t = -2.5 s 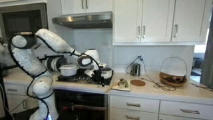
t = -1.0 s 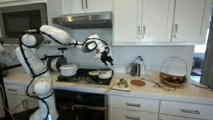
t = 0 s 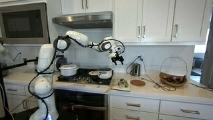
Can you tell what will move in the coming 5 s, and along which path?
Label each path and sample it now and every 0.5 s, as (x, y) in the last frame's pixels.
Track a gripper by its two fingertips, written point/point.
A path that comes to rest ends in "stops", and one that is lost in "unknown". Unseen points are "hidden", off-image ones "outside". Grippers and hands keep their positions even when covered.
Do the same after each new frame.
gripper: (123, 64)/(117, 65) (125, 67)/(118, 67) (126, 70)/(120, 70) (126, 74)/(120, 73) (127, 75)/(120, 74) (126, 76)/(120, 75) (126, 79)/(120, 78) (126, 80)/(120, 79) (126, 81)/(120, 80) stops

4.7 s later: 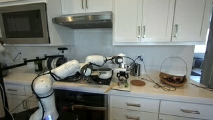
dark green vegetable piece: (124, 82) (124, 82) (124, 82) (124, 82) (124, 82) (124, 80) (123, 79) (124, 77) (125, 74) (126, 70) (127, 66)
gripper: (126, 81)/(119, 81) (126, 82)/(119, 82) (126, 83)/(120, 82) (125, 83)/(122, 83) (124, 83)/(122, 83) (124, 82)/(122, 81) (124, 80)/(122, 80) (125, 78)/(123, 78) (125, 74)/(123, 74) (125, 70)/(124, 70) (127, 65)/(125, 65)

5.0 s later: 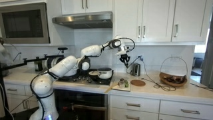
dark green vegetable piece: (127, 66) (128, 66) (124, 64) (119, 61) (115, 58) (109, 57) (106, 57) (106, 61) (106, 65) (106, 69) hidden
gripper: (127, 65)/(125, 65) (128, 65)/(126, 65) (125, 63)/(123, 64) (120, 59)/(118, 60) (115, 57)/(113, 58) (109, 57)/(108, 57) (106, 57)/(105, 57) (107, 60)/(105, 60) (107, 65)/(105, 65) (106, 69)/(105, 69) (106, 70)/(103, 70)

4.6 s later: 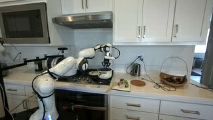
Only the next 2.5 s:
gripper: (106, 70)/(104, 69) (107, 70)/(102, 69) (108, 68)/(103, 68) (109, 63)/(103, 64) (109, 59)/(103, 60) (108, 56)/(103, 57)

